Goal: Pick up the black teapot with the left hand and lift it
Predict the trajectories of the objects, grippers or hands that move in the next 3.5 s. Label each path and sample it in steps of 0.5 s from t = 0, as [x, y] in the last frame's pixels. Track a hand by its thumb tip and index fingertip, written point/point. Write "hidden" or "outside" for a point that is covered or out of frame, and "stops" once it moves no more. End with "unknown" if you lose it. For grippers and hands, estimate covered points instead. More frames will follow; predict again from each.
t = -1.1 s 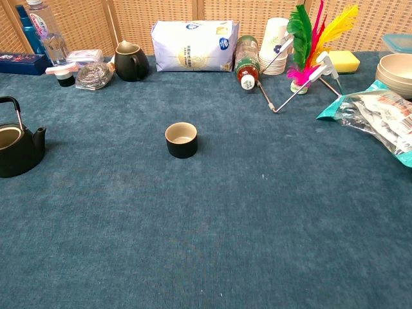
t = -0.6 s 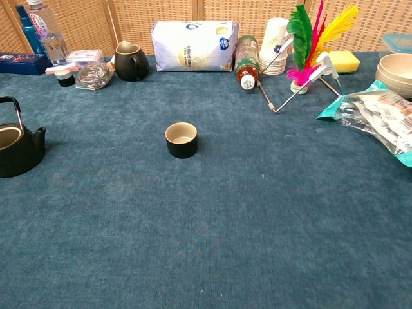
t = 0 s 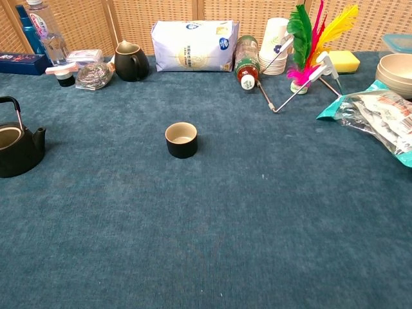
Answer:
black teapot: [14, 145] [14, 145] [14, 145] [14, 145] [14, 145] [18, 144] [21, 114] [41, 85]
left robot hand: outside outside [12, 128]/[28, 103] [9, 128]/[20, 115] [0, 121]/[3, 116] [0, 116]/[3, 116] [1, 83]/[4, 84] [24, 55]/[29, 56]

